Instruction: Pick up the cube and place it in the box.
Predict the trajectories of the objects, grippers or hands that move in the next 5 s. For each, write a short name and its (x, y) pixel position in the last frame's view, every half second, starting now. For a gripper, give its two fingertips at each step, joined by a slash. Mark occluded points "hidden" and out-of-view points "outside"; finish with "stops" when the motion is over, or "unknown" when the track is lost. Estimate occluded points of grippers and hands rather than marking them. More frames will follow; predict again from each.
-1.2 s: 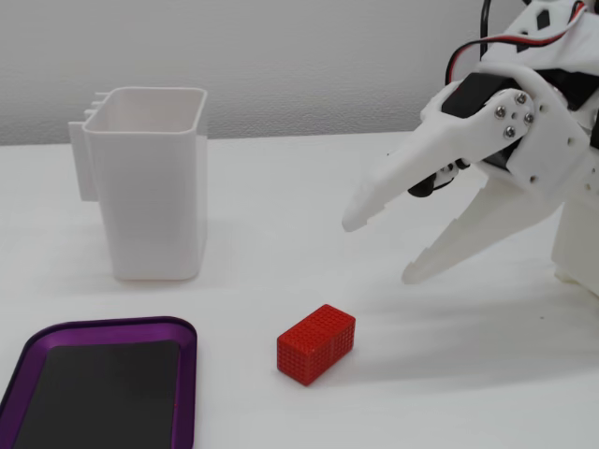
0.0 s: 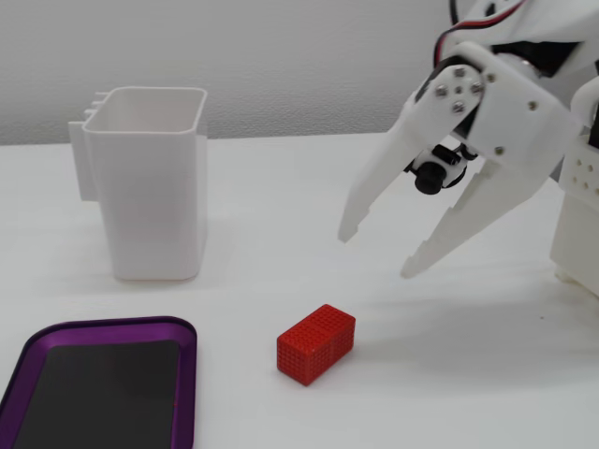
red block: (316, 343) (313, 343) (306, 340) (303, 338) (305, 339) (320, 342) (286, 242) (216, 250) (139, 292) (73, 334) (52, 378)
white robot gripper: (343, 239)/(405, 274) (277, 303)/(357, 333) (271, 306)/(343, 343) (278, 319)/(353, 354) (265, 327)/(348, 358) (294, 339)/(343, 357) (259, 234)/(312, 259) (188, 240)/(245, 268) (111, 280)/(170, 310) (49, 312)/(112, 345) (52, 312)/(120, 349)

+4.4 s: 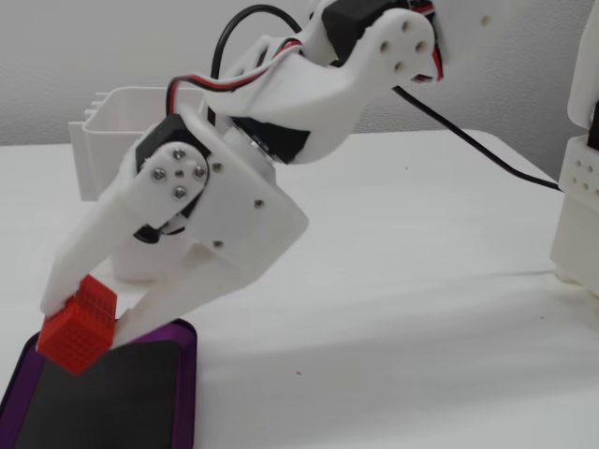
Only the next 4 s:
red block: (78, 326) (56, 369) (39, 404) stops
white robot gripper: (49, 311)/(110, 344) (52, 312)/(118, 348) (63, 274)/(137, 317) (150, 104)/(228, 169) (357, 60)/(397, 131) (394, 185)/(420, 223) (431, 310)/(442, 314) stops

